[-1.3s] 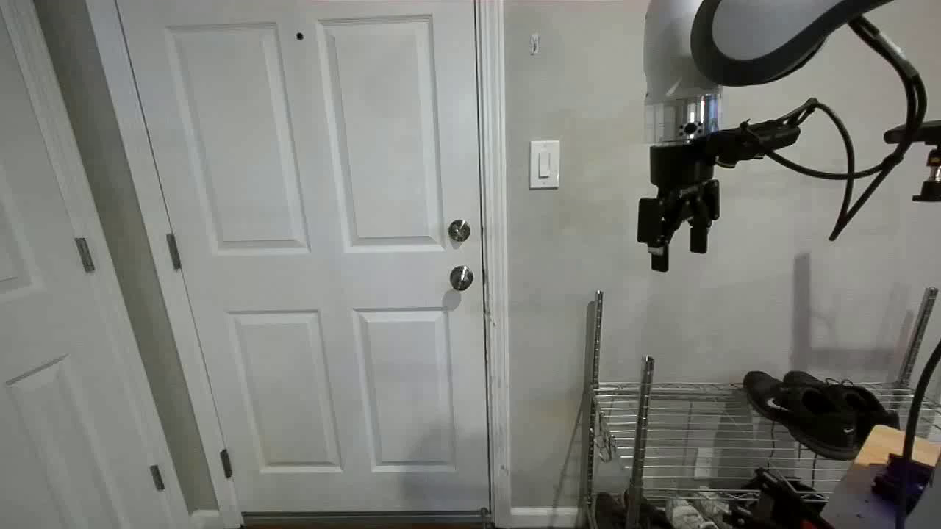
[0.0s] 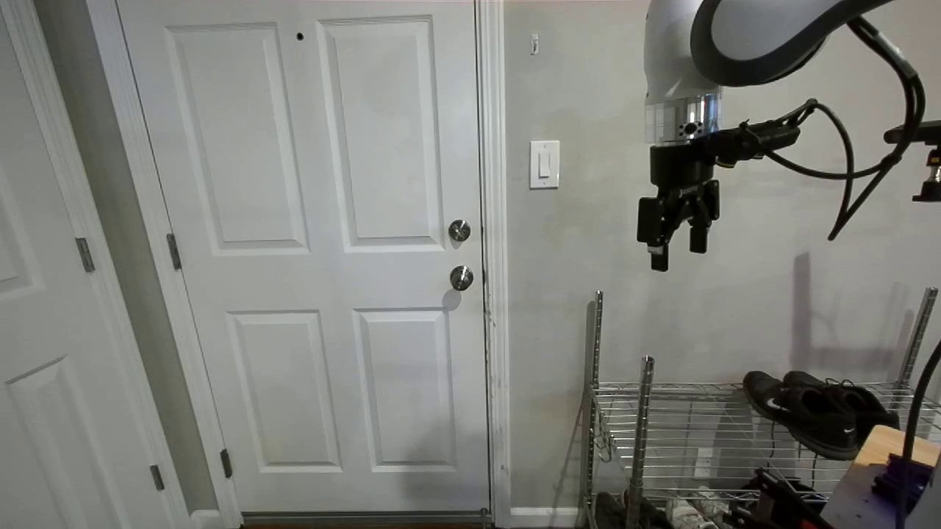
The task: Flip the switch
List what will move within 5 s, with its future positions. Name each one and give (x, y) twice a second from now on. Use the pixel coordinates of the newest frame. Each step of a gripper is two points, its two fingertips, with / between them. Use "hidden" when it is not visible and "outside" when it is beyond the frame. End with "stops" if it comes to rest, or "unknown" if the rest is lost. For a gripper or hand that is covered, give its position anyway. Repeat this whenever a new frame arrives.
black robot gripper: (660, 269)/(698, 251) (648, 260)/(674, 248) (636, 250)/(650, 245) (620, 237)/(626, 235) (597, 215)/(603, 213) (574, 202)/(580, 200) (556, 190)/(562, 188) (550, 180)/(556, 178) (550, 169)/(556, 168) (543, 170)/(549, 169) (542, 173)/(548, 171)

